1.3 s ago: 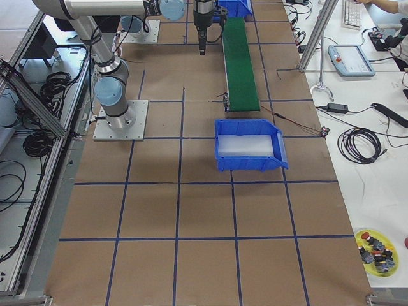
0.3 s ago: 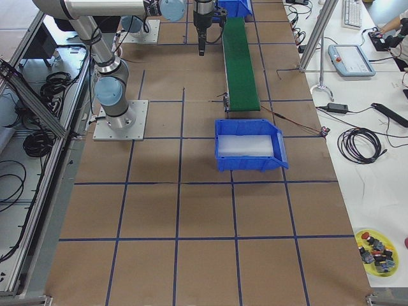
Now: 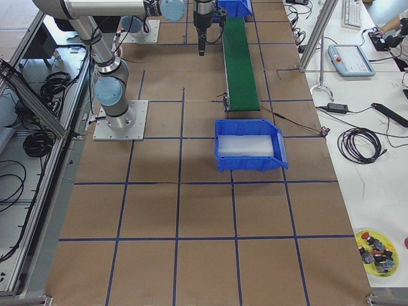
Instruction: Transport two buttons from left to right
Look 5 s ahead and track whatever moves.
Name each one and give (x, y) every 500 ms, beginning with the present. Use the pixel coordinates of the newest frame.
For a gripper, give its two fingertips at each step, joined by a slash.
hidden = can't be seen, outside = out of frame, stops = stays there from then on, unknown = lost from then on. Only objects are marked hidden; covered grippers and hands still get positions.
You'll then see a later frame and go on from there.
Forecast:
robot's left gripper: outside outside outside outside outside outside outside outside/(218, 4) outside/(218, 6) (217, 1)/(217, 7) (217, 3)/(218, 9)

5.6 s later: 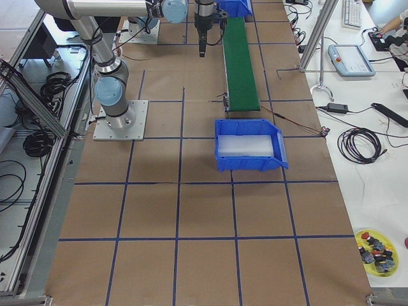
yellow-capped push button: hidden hidden hidden hidden hidden (235, 15) (234, 20) (233, 23) (233, 25) (233, 27) (234, 29)
robot's left gripper: (216, 4)/(216, 9) outside/(218, 2) outside outside outside (236, 11)/(237, 15) (232, 19)/(233, 23) (233, 17)/(234, 24) (237, 1)/(238, 9) outside outside

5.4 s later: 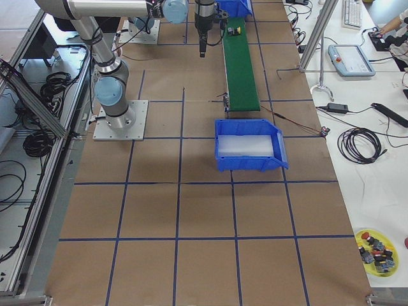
yellow-capped push button: (234, 31) (234, 34) (235, 36) (235, 38) (235, 40) (236, 42) (236, 44) (236, 47) (237, 49) (237, 52) (238, 54)
robot's left gripper: outside outside outside outside/(234, 1) (232, 3)/(233, 9) (232, 4)/(232, 10) (231, 3)/(232, 9) (232, 5)/(232, 8) (232, 2)/(233, 5) outside outside

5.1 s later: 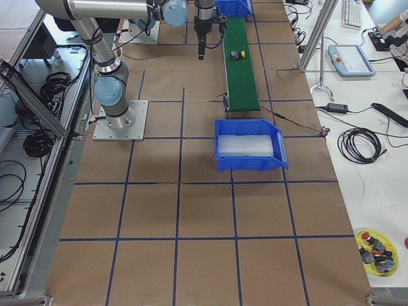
yellow-capped push button: (238, 55) (238, 56) (238, 59) (239, 62) (239, 65) (240, 68) (240, 71) (241, 73) (241, 76) (242, 79) (242, 81)
robot's left gripper: outside outside outside (237, 8)/(237, 11) (235, 16)/(235, 19) (236, 14)/(238, 19) (236, 0)/(238, 8) outside outside outside outside
robot's right gripper: (202, 46)/(201, 59) (202, 46)/(201, 59) (202, 46)/(201, 59) (202, 47)/(201, 59) (207, 48)/(206, 60) (224, 58)/(224, 71) (239, 64)/(239, 76) (246, 64)/(246, 77) (245, 69)/(245, 82) (243, 72)/(243, 84) (242, 75)/(242, 87)

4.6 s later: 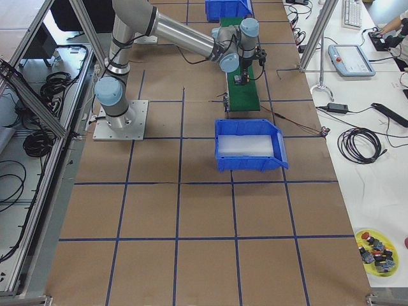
yellow-capped push button: (242, 80) (242, 81) (242, 82) (249, 76) (253, 81) (251, 102) (249, 124) (244, 132) (238, 139) (232, 146) (231, 147)
red-capped push button: hidden hidden hidden hidden hidden hidden (237, 42) (237, 44) (238, 47) (238, 49) (238, 52)
robot's right gripper: (242, 72)/(243, 85) (241, 76)/(242, 87) (240, 82)/(240, 87) (251, 74)/(250, 80) (257, 83)/(257, 89) (254, 110)/(255, 117) (246, 128)/(247, 135) (235, 140)/(235, 147) (232, 144)/(231, 151) (232, 142)/(232, 153) (241, 135)/(241, 151)

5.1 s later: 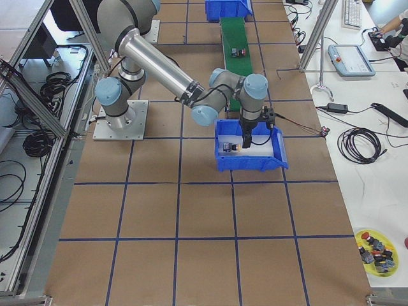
red-capped push button: (238, 52) (239, 55) (239, 57) (240, 60) (241, 63) (241, 65) (242, 67) (242, 70) (242, 72) (245, 74) (247, 76)
robot's right gripper: (244, 131)/(245, 148) (255, 98)/(259, 114) (254, 66)/(256, 82) (246, 52)/(245, 66) (241, 52)/(241, 66) (241, 58)/(240, 71) (244, 61)/(243, 74) (248, 63)/(246, 75) (243, 64)/(241, 76) (239, 69)/(238, 80) (242, 75)/(241, 81)

